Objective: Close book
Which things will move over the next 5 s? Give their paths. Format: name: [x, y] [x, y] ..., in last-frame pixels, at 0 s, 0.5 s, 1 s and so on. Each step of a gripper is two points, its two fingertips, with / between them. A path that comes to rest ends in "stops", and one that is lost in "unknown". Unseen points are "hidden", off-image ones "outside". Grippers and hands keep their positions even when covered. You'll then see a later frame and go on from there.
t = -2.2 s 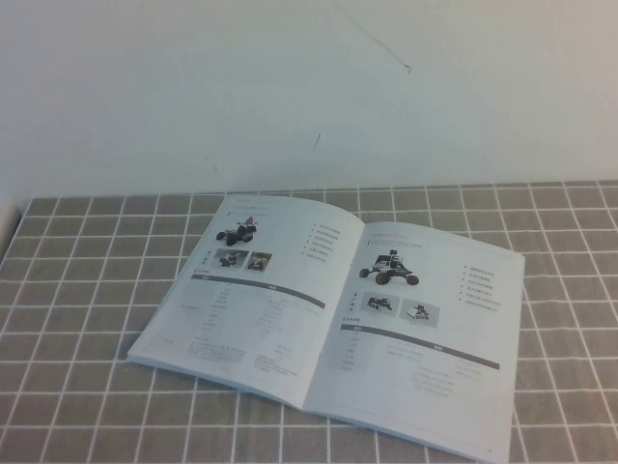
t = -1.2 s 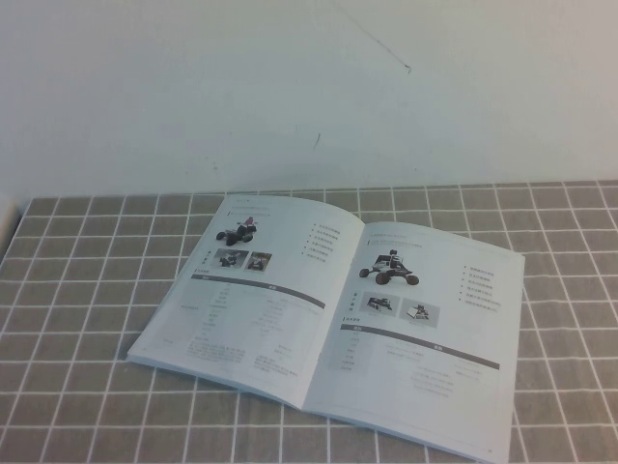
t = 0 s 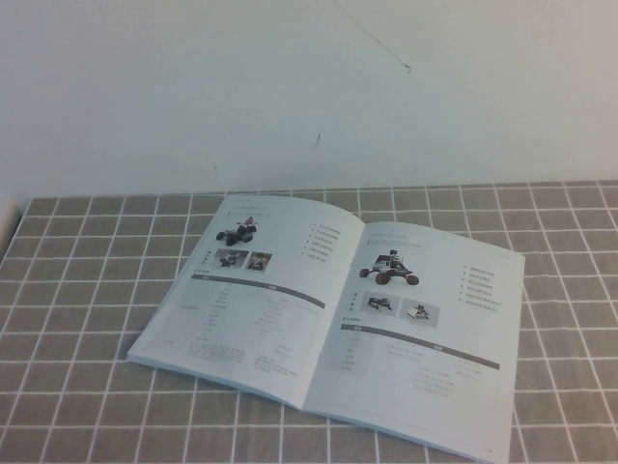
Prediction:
left gripper: outside outside outside outside outside [52, 351]/[49, 340] [141, 311]/[140, 294] [230, 293]/[233, 277] [217, 274]/[219, 259] [204, 254]/[206, 242] [197, 244]/[198, 233]
right gripper: outside outside outside outside outside outside outside [520, 297]/[514, 282] [499, 310]/[492, 296] [478, 323]/[470, 309] [462, 334]/[452, 320]

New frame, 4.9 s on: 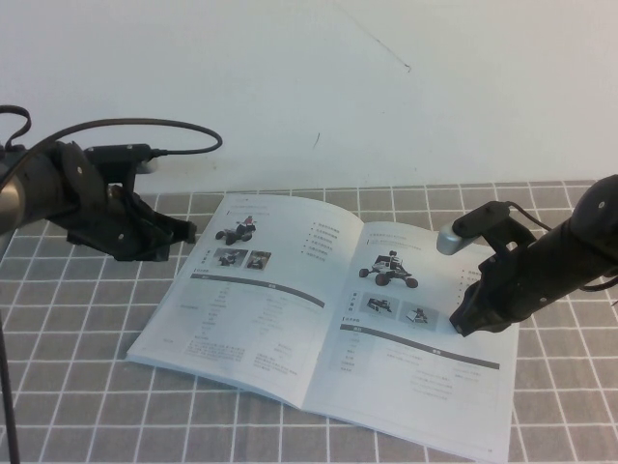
white robot catalog book: [335, 321] [335, 321] [335, 321] [339, 319] [363, 313] [416, 312] [419, 322] [421, 336] stops
left gripper: [194, 239]/[195, 227] [203, 262]/[205, 251] [200, 266]/[203, 254] [214, 267]/[217, 255] [261, 275]/[264, 263] [348, 286]/[353, 271] [361, 252]/[371, 226] [262, 208]/[271, 194] [141, 279]/[145, 260] [67, 407]/[70, 389] [51, 459]/[54, 447]
right gripper: [462, 334]/[452, 320] [462, 334]/[452, 320] [462, 334]/[452, 320] [462, 334]/[452, 320] [462, 334]/[452, 320] [467, 334]/[457, 320] [491, 334]/[479, 319] outside outside outside outside

